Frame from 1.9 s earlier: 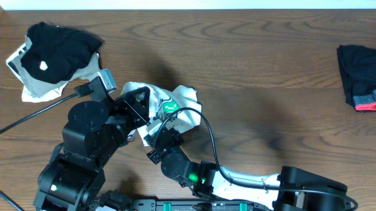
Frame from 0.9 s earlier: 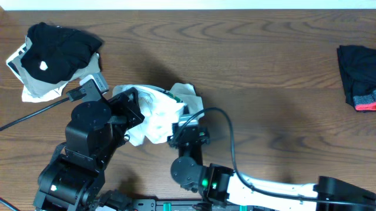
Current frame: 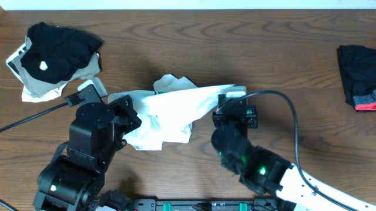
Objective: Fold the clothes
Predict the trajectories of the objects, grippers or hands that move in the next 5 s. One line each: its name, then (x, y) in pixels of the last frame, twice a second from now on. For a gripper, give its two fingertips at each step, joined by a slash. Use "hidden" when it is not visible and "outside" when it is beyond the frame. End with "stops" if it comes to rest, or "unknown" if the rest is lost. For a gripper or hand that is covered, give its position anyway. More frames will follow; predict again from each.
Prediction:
white t-shirt with green print: (165, 111) (154, 115) (154, 115) (152, 116) stops
robot's left gripper: (128, 98)/(129, 97) (128, 102)/(129, 102) (131, 102)/(133, 101) (122, 106)/(145, 97) (132, 111)/(156, 102) (151, 108)/(174, 103) (160, 113)/(183, 110) (161, 115)/(178, 112) (165, 116)/(166, 116) (159, 109)/(159, 109) (128, 101)/(128, 101)
robot's right gripper: (236, 87)/(236, 87) (255, 82)/(255, 82) (278, 74)/(281, 75) (194, 103)/(210, 99) (181, 114)/(198, 113) (211, 99)/(230, 105) (216, 100)/(236, 106) (218, 100)/(238, 106) (219, 104)/(239, 109) (193, 121)/(212, 123) (182, 128)/(200, 127)

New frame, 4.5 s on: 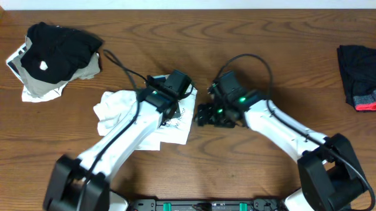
white t-shirt with green print: (150, 116) (151, 115) (152, 113) (150, 112) (145, 111) (140, 110) (136, 109) (132, 109) (130, 109) (138, 107) (181, 110)
robot's left gripper: (159, 109)/(159, 109) (128, 101)/(128, 101) (124, 101)/(125, 100) (115, 85)/(116, 85) (109, 76)/(110, 76) (102, 75)/(102, 74) (96, 74)/(97, 74) (96, 75)/(97, 75) (91, 77)/(92, 77) (87, 78)/(88, 78) (106, 82)/(107, 81)
robot's right gripper: (193, 121)/(212, 123) (182, 128)/(200, 127) (171, 141)/(186, 132) (172, 133)/(188, 125) (160, 126)/(177, 121) (153, 132)/(169, 126) (152, 128)/(168, 124) (147, 125)/(161, 122) (160, 122)/(160, 122) (208, 94)/(208, 94) (263, 86)/(263, 86)

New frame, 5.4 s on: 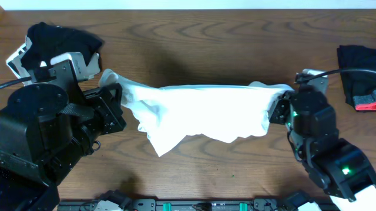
white t-shirt with green print: (199, 111) (202, 118) (205, 109) (209, 88) (208, 85) (208, 83) stops
robot's left gripper: (118, 86)/(119, 86) (106, 106)/(107, 105) (110, 97)/(111, 97) (142, 32)/(142, 32) (148, 22)/(156, 20) (135, 23)/(164, 16) (97, 19)/(138, 7) (92, 63)/(134, 55) (89, 73)/(132, 67) (104, 89)/(143, 83) (117, 108)/(151, 103)
robot's right gripper: (285, 89)/(285, 89) (296, 92)/(296, 92) (295, 92)/(295, 92) (291, 55)/(291, 55) (269, 47)/(278, 50) (278, 47)/(307, 57) (311, 52)/(348, 67) (310, 86)/(349, 100) (305, 98)/(344, 111) (298, 113)/(336, 125) (280, 114)/(312, 125)

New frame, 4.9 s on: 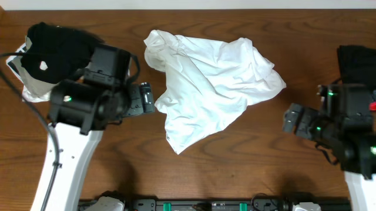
robot's left gripper: (112, 105)/(148, 100) (139, 127)/(168, 122) (160, 144)/(187, 140) (168, 146)/(194, 144) (171, 146)/(196, 145) (178, 149)/(201, 150) (188, 157)/(190, 157) (188, 144)/(188, 144) (176, 135)/(176, 135) (175, 132)/(175, 132) (175, 132)/(175, 132)
robot's right gripper: (285, 113)/(320, 125) (268, 110)/(298, 120) (260, 104)/(288, 114) (260, 105)/(287, 114) (260, 106)/(287, 115) (260, 106)/(287, 115) (260, 105)/(287, 114) (260, 93)/(283, 99) (253, 95)/(272, 101) (249, 92)/(265, 98) (255, 100)/(273, 105)

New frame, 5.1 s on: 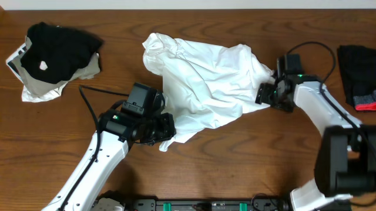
white t-shirt with green print: (205, 84) (205, 84) (205, 84) (205, 84) (205, 84) (205, 84) (205, 84) (205, 84) (205, 84) (206, 85) (211, 90)
robot's left gripper: (175, 132)/(175, 132) (175, 131)/(176, 131) (175, 131)/(176, 131) (175, 131)/(176, 131) (175, 131)/(176, 131) (175, 131)/(176, 131) (175, 131)/(176, 131) (175, 131)/(176, 131) (176, 131)/(176, 131) (176, 131)/(176, 131) (185, 137)/(185, 137)
robot's right gripper: (258, 98)/(278, 104) (262, 99)/(283, 103) (269, 98)/(289, 102) (270, 98)/(284, 101) (269, 96)/(284, 99) (269, 96)/(284, 100) (269, 96)/(287, 100) (271, 93)/(288, 96) (268, 94)/(284, 97) (273, 94)/(277, 95) (281, 108)/(281, 108)

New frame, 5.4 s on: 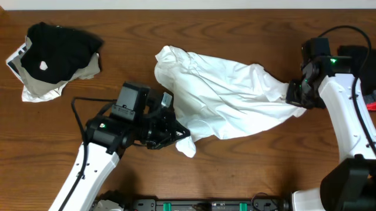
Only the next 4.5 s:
white t-shirt with green print: (219, 98) (228, 118) (229, 123) stops
robot's left gripper: (189, 134)/(189, 134) (179, 159)/(188, 154) (171, 143)/(189, 136) (172, 117)/(191, 112) (171, 113)/(189, 110) (170, 113)/(189, 110) stops
robot's right gripper: (299, 103)/(299, 103) (306, 117)/(315, 120) (285, 98)/(316, 106) (266, 92)/(291, 95) (262, 100)/(281, 100) (271, 102)/(283, 101) (266, 115)/(280, 112) (275, 115)/(280, 114) (270, 114)/(279, 112) (266, 118)/(278, 116)

